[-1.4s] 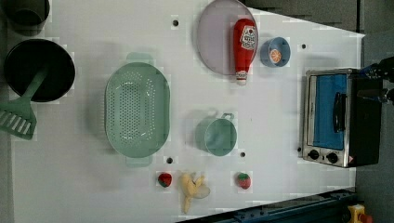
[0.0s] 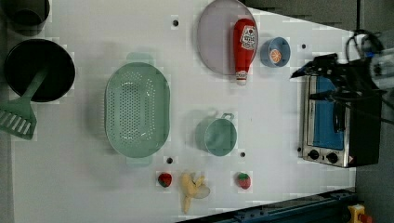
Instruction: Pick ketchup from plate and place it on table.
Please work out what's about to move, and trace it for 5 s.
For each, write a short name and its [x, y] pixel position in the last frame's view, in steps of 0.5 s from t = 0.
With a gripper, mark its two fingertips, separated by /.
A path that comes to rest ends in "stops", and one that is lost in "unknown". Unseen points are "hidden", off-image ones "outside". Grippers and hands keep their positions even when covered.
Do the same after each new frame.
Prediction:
red ketchup bottle: [244, 48] [244, 48] [244, 48] [244, 48] [243, 47] [244, 46] [255, 48] [290, 51] [315, 69] [299, 102] [283, 117]
black robot gripper: [290, 77]/[309, 97] [266, 69]/[285, 81] [245, 63]/[263, 70] [231, 52]/[250, 58] [230, 48]/[247, 51] [230, 44]/[247, 45] [242, 46]/[259, 46] [274, 47]/[292, 47] [297, 64]/[315, 63] [283, 97]/[301, 98] [279, 106]/[298, 110]

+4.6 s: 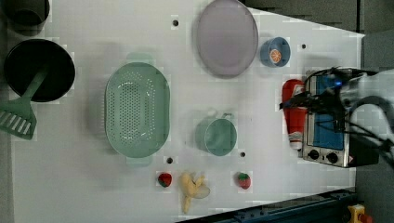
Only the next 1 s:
red ketchup bottle: [295, 111] [279, 119] [263, 127]

